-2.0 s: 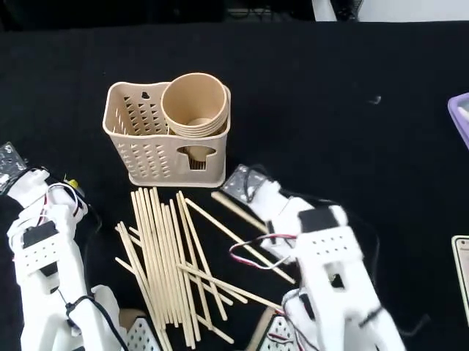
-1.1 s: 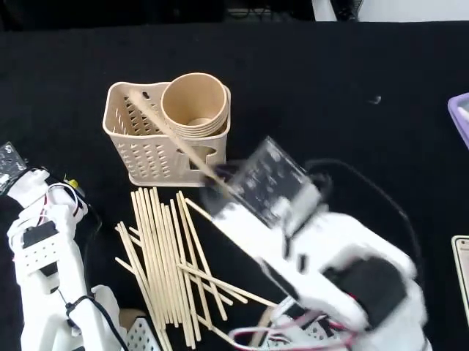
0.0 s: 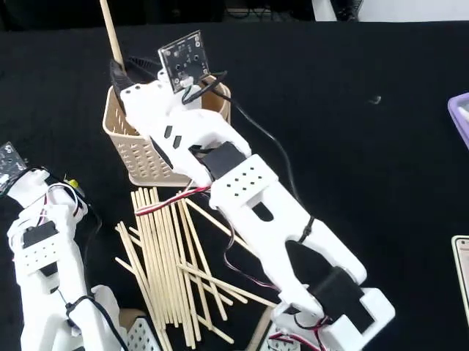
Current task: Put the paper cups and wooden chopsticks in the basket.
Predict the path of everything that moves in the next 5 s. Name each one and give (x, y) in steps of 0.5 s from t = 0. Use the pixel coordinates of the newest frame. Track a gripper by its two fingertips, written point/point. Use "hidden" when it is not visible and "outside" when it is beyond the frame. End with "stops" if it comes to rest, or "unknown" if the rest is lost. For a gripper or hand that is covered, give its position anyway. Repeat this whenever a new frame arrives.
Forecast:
wooden chopstick: (122, 67) (130, 124) (133, 117) stops
wooden chopstick: (123, 69) (141, 137) (141, 137) (141, 137) (141, 137) (141, 137) (141, 137) (141, 137) (139, 137) (133, 134) (130, 132)
wooden chopstick: (202, 256) (202, 256) (202, 256) (201, 256) (210, 242) (218, 220) (194, 197) (138, 124) (111, 65) (136, 88) (159, 111)
wooden chopstick: (194, 262) (194, 262) (194, 262) (193, 262) (203, 245) (215, 221) (190, 199) (132, 124) (105, 65) (122, 97) (132, 131)
wooden chopstick: (237, 290) (237, 290) (237, 290) (237, 289) (248, 264) (265, 236) (280, 255) (289, 274) stops
right gripper: (112, 61)/(125, 59) (143, 89)/(169, 75) (170, 204)/(195, 191) (184, 249)/(205, 239) (201, 246)/(214, 238) (214, 226)/(222, 217) (185, 201)/(193, 191) (126, 126)/(137, 116) (97, 64)/(109, 54) (114, 78)/(128, 66) (170, 146)/(187, 130)

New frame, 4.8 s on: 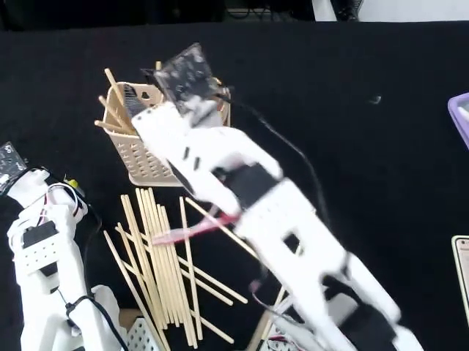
wooden chopstick: (132, 132) (133, 130) (137, 120) (138, 116) stops
wooden chopstick: (289, 274) (289, 274) (289, 274) (288, 274) (288, 248) (289, 232) (289, 232) (289, 232) (288, 237) (276, 247) (221, 198)
wooden chopstick: (240, 241) (240, 241) (240, 241) (240, 241) (240, 241) (240, 241) (240, 241) (240, 241) (245, 238) (240, 239) (200, 186)
right gripper: (126, 86)/(142, 70) (236, 235)/(255, 219) (266, 254)/(278, 237) (281, 267)/(292, 252) (282, 250)/(289, 236) (270, 240)/(276, 224) (250, 245)/(260, 227) (236, 247)/(248, 228) (248, 245)/(255, 228) (244, 246)/(250, 236) (209, 204)/(219, 193)

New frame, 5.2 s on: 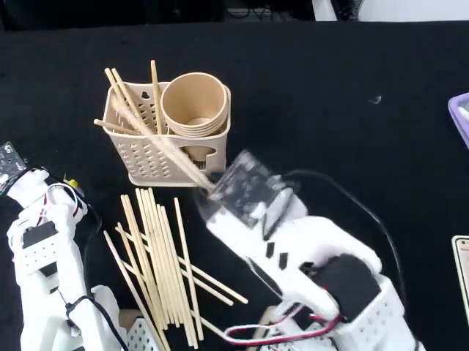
wooden chopstick: (158, 110) (158, 110) hidden hidden (150, 109) stops
wooden chopstick: (199, 178) (135, 95) (114, 71) (138, 98) (143, 112) stops
wooden chopstick: (185, 165) (123, 71) (105, 50) (130, 91) (138, 116) stops
pair of wooden chopsticks: (176, 275) (176, 275) (176, 275) (176, 275) (176, 275) (176, 275) (178, 266) (180, 251) (183, 235) (171, 188) (130, 98)
wooden chopstick: (188, 269) (188, 269) (188, 269) (188, 269) (188, 269) (188, 269) (197, 264) (211, 254) (225, 245) stops
right gripper: (196, 187)/(207, 176) (119, 83)/(134, 73) (98, 56)/(114, 48) (128, 80)/(150, 68) (182, 155)/(209, 139) (179, 236)/(207, 221) (161, 253)/(185, 240) (169, 245)/(184, 234) (176, 237)/(183, 229) (162, 189)/(172, 179) (115, 90)/(127, 80)

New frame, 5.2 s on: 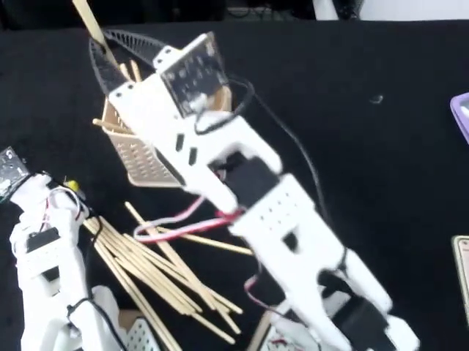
pair of wooden chopsticks: (108, 55) (120, 90) (132, 124) stops
wooden chopstick: (171, 255) (171, 255) (171, 255) (171, 255) (171, 255) (167, 257) (167, 256) (168, 254) (169, 252) (169, 243) (152, 217)
right gripper: (91, 39)/(103, 31) (105, 55)/(120, 41) (119, 70)/(137, 51) (141, 162)/(161, 143) (164, 254)/(184, 235) (165, 267)/(179, 254) (175, 255)/(190, 240) (173, 253)/(185, 240) (167, 253)/(175, 245) (164, 246)/(171, 239) (148, 222)/(155, 213)

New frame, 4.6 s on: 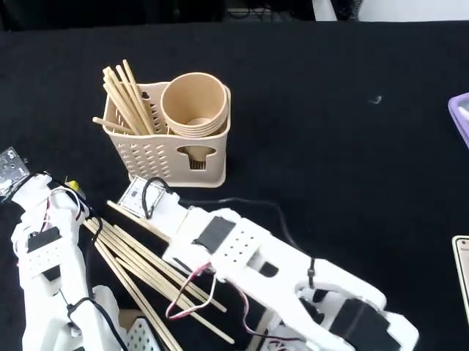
wooden chopstick: (169, 241) (148, 211) (131, 127) (108, 76) (120, 69) (130, 88) (144, 111) stops
left gripper: (40, 212)/(51, 208) (40, 212)/(51, 208) (40, 212)/(51, 208) (40, 212)/(51, 208) (40, 212)/(51, 208) (40, 212)/(51, 208) (40, 212)/(51, 208) (40, 212)/(51, 208) (40, 212)/(51, 208) (39, 213)/(49, 208) (27, 219)/(37, 214)
right gripper: (164, 243)/(171, 236) (143, 216)/(151, 207) (127, 132)/(138, 123) (97, 71)/(109, 63) (109, 66)/(121, 58) (123, 95)/(141, 80) (149, 163)/(171, 146) (178, 237)/(198, 221) (178, 240)/(198, 224) (171, 256)/(190, 239) (150, 285)/(167, 265)

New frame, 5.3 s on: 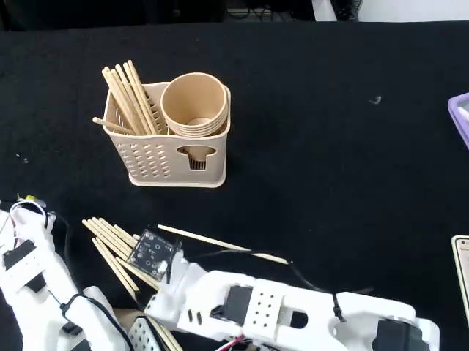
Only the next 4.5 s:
bunch of wooden chopsticks: (154, 276) (154, 276) (154, 276) (154, 276) (153, 276) (154, 273) (158, 267) (162, 259) (163, 254) (163, 254)
right gripper: (135, 295)/(151, 273) (135, 297)/(151, 273) (133, 300)/(150, 275) (128, 308)/(144, 280) (130, 302)/(146, 277) (138, 292)/(153, 267) (150, 280)/(163, 258) (165, 271)/(175, 253) (174, 270)/(182, 254) (173, 269)/(181, 255)

